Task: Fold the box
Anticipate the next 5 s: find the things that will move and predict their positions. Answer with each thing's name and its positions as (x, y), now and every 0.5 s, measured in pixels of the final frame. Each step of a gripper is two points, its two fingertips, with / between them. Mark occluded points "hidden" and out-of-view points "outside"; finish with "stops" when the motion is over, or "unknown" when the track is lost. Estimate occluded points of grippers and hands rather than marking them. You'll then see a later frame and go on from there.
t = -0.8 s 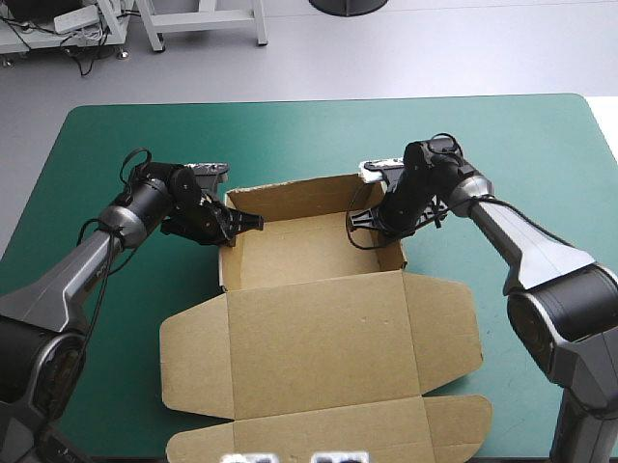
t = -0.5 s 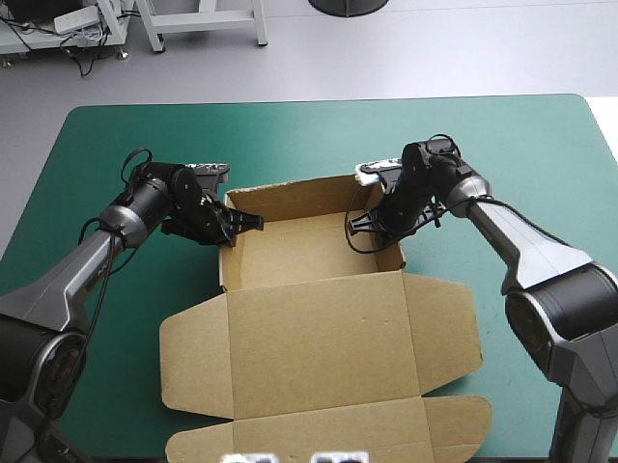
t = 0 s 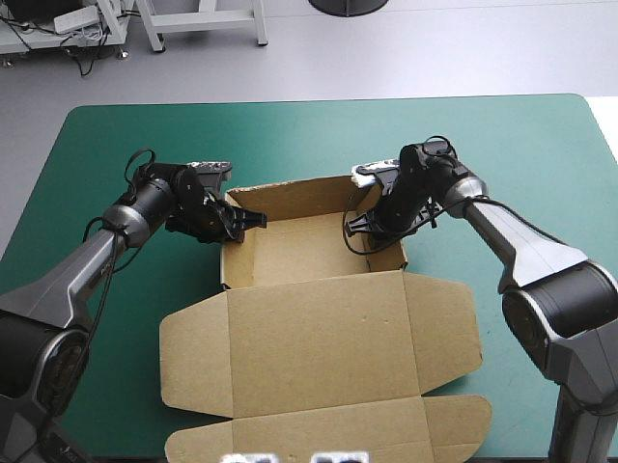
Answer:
brown cardboard box: (323, 332) (327, 332) (327, 332) (324, 333) (324, 333) (324, 333) (326, 332) (355, 309) (458, 206) (502, 292) (488, 309)
left gripper: (241, 241)/(222, 242) (250, 234)/(218, 237) (249, 226)/(217, 230) (238, 184)/(205, 187) (154, 171)/(129, 175) (18, 400)/(7, 395) (62, 360)/(40, 353) (71, 362)/(49, 354) (71, 360)/(49, 352) stops
right gripper: (372, 243)/(391, 239) (366, 233)/(397, 226) (368, 213)/(398, 207) (370, 186)/(401, 180) (378, 169)/(409, 164) (377, 207)/(408, 201) (368, 233)/(395, 226) (399, 212)/(409, 209) (538, 118)/(549, 118) (607, 228)/(616, 231) (578, 256)/(588, 260)

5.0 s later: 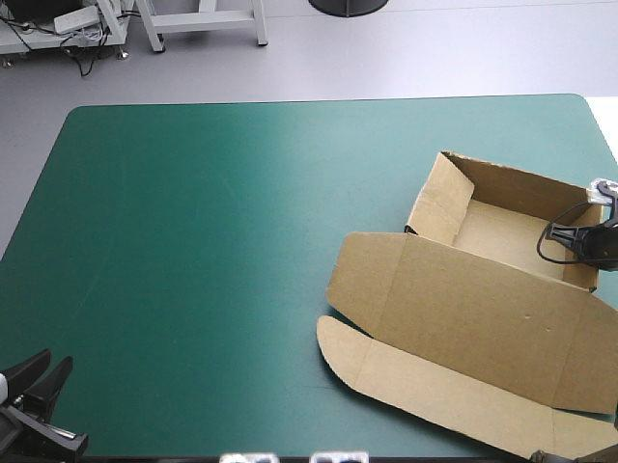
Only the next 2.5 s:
brown cardboard box: (488, 309) (495, 299) stops
left gripper: (71, 357)/(49, 349) (71, 357)/(49, 349) (71, 357)/(48, 349) (86, 362)/(68, 356) (104, 369)/(93, 364) (123, 375)/(117, 371)
right gripper: (577, 257)/(588, 260) (577, 247)/(605, 254) outside outside outside (558, 367)/(566, 367)

